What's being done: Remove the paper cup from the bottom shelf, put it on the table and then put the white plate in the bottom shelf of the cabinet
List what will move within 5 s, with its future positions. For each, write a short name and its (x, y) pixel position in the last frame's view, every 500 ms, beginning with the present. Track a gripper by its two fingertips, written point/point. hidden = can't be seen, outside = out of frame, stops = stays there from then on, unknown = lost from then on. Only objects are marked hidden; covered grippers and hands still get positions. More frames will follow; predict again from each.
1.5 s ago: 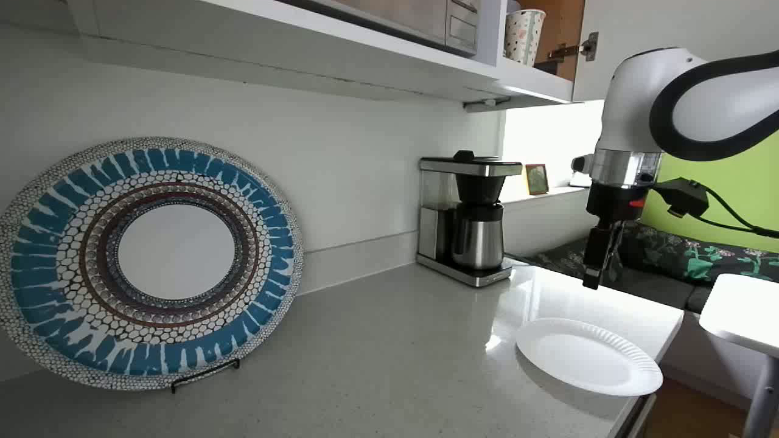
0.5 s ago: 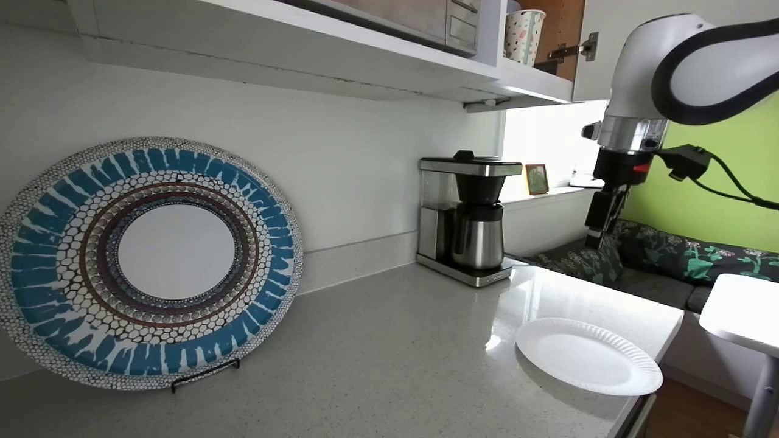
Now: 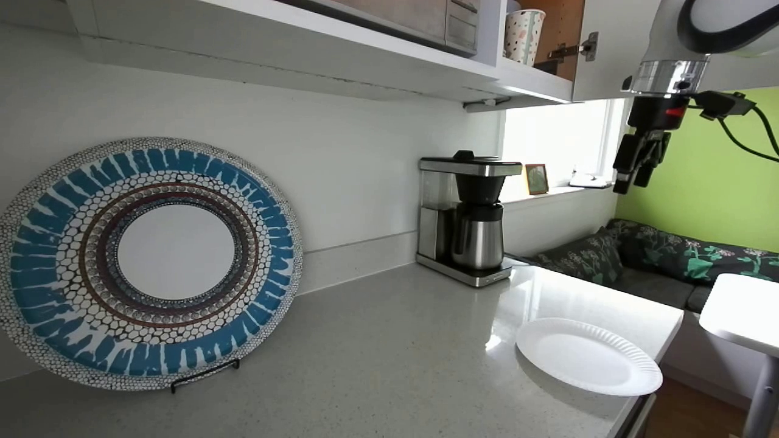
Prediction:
patterned paper cup: (522, 38) (522, 38) (522, 38) (522, 38) (522, 38) (522, 38) (522, 38) (522, 38) (527, 36) (536, 33) (555, 32)
gripper: (639, 186)/(620, 193) (638, 181)/(618, 187) (638, 126)/(615, 128) (646, 91)/(617, 88) (635, 57)/(599, 50) (603, 25)/(569, 10) (579, 22)/(548, 1) (566, 28)/(536, 6) (552, 38)/(534, 26) (548, 46)/(543, 43) (568, 38)/(567, 38)

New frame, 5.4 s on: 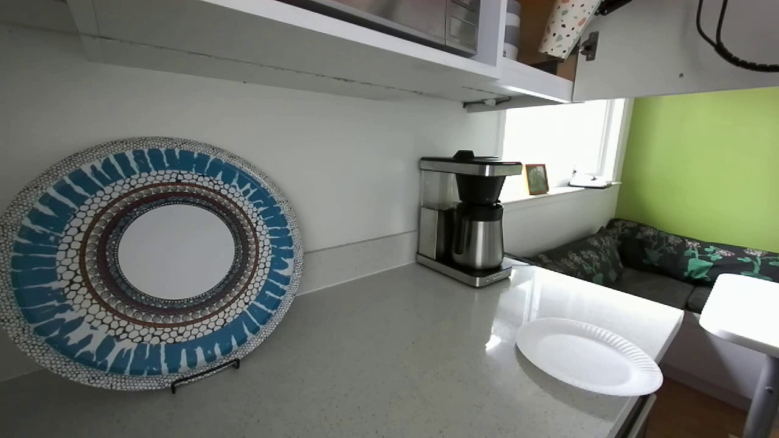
patterned paper cup: (568, 22) (571, 27) (572, 64) (573, 70) (550, 99) (513, 157) (494, 229) (494, 271) (485, 278) (479, 311) (481, 362)
gripper: (578, 30)/(577, 30) (575, 33)/(575, 33) (572, 74)/(572, 74) (575, 81)/(575, 81) (551, 97)/(551, 97) (510, 160)/(510, 160) (491, 225)/(491, 225) (489, 262)/(489, 263) (488, 260)/(488, 260) (472, 299)/(472, 299) (476, 351)/(476, 351)

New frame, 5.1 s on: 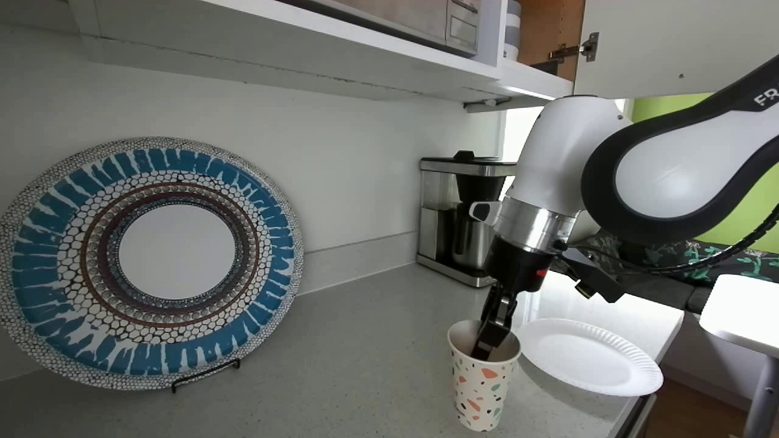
patterned paper cup: (482, 375) (481, 392) stops
gripper: (476, 360)/(476, 360) (476, 372)/(475, 379) (473, 324)/(466, 345) (489, 262)/(476, 276) (522, 256)/(507, 262) (532, 259)/(514, 264) (582, 289)/(565, 289) (616, 313)/(603, 308) (633, 338)/(621, 326) (648, 349)/(634, 332) (638, 355)/(622, 333)

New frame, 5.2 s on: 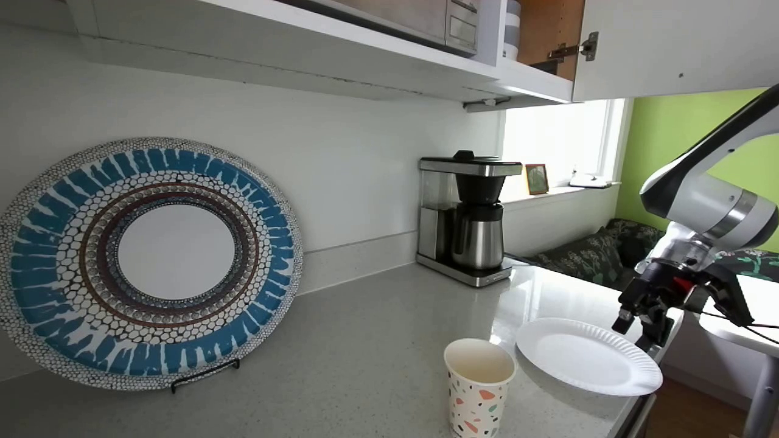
white paper plate: (588, 355) (584, 358) (566, 332) (547, 304) (527, 276) (528, 245) (528, 229) (542, 202) (558, 170) (569, 146) (576, 125)
gripper: (637, 357)/(620, 335) (620, 358)/(609, 345) (610, 354)/(609, 353) (586, 329)/(586, 329) (566, 287)/(565, 286) (566, 254)/(566, 253) (566, 241)/(566, 241) (577, 215)/(577, 215) (596, 184)/(596, 183) (607, 163)/(607, 163) (612, 145)/(613, 144)

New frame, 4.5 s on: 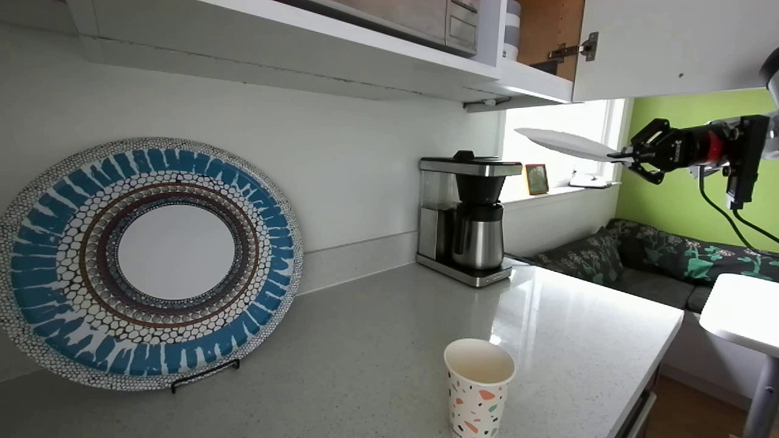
white paper plate: (570, 145) (576, 123) (582, 99) (584, 80) (576, 76) (566, 76) (566, 72) (567, 69) (567, 63) (561, 62) (555, 63)
gripper: (608, 162)/(608, 162) (613, 144)/(613, 143) (613, 125)/(613, 124) (612, 111)/(613, 110) (604, 98)/(605, 97) (592, 94)/(592, 93) (588, 84)/(588, 82) (583, 87)/(585, 67) (578, 70)/(580, 61) (570, 71)/(576, 44) (564, 77)/(573, 35)

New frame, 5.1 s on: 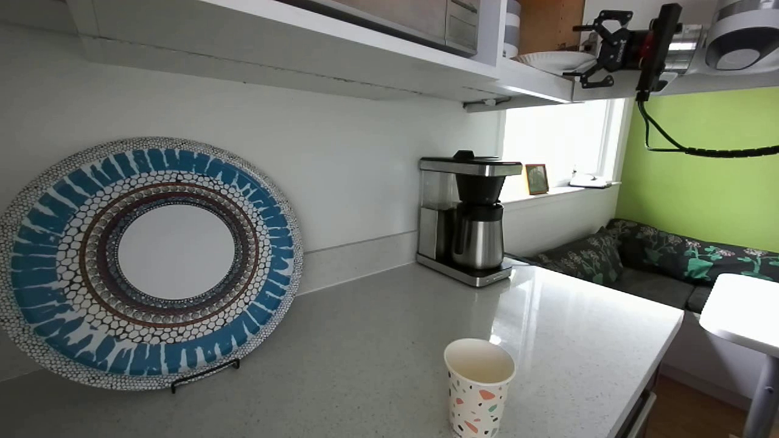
gripper: (562, 74)/(571, 32) (556, 74)/(564, 33) (554, 77)/(560, 37) (551, 70)/(558, 29) (556, 73)/(561, 32) (566, 63)/(574, 21) (573, 62)/(581, 18) (565, 67)/(573, 26) (558, 67)/(567, 25) (560, 73)/(566, 33) (575, 65)/(581, 22)

